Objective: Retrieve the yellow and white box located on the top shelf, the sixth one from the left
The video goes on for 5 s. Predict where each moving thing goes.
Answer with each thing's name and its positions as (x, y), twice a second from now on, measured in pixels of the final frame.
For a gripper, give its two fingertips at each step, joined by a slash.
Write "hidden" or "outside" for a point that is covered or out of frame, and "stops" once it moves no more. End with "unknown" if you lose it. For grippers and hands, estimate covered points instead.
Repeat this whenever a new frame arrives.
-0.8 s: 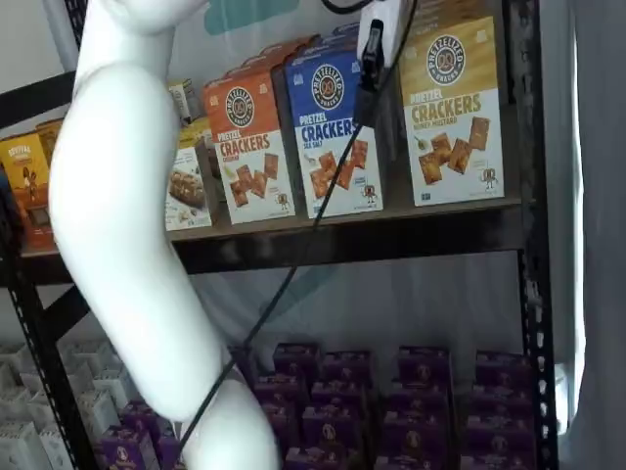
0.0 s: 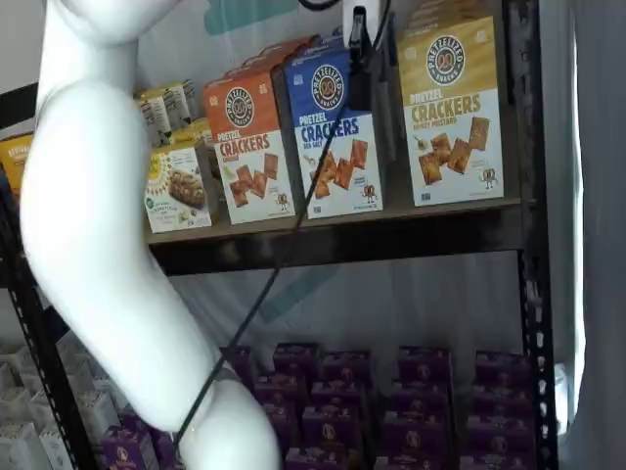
black two-finger gripper: (359, 108)/(379, 103) (365, 74)/(383, 81) (394, 62)/(409, 69) (411, 56)/(425, 62) (416, 57)/(429, 62) (421, 64)/(432, 67) (424, 71)/(435, 71) (421, 75)/(433, 74) (421, 75)/(432, 73) (423, 73)/(432, 71) (424, 70)/(432, 70)

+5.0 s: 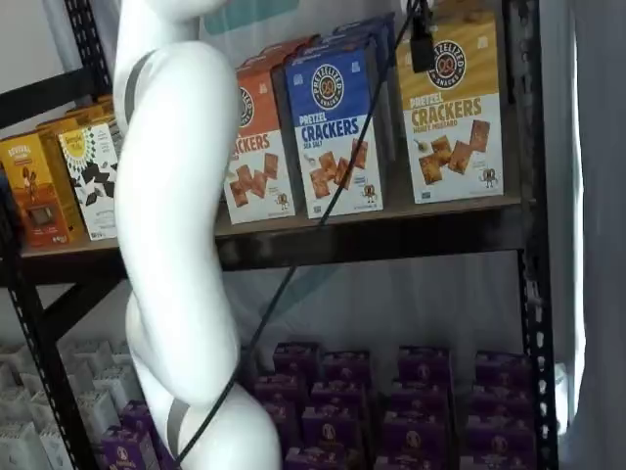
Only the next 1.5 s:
yellow and white pretzel cracker box: (452, 112) (443, 108) (434, 113) (414, 128)
black two-finger gripper: (424, 70)/(432, 70) (416, 65)/(425, 65) (403, 66)/(414, 66) (379, 79)/(392, 77)

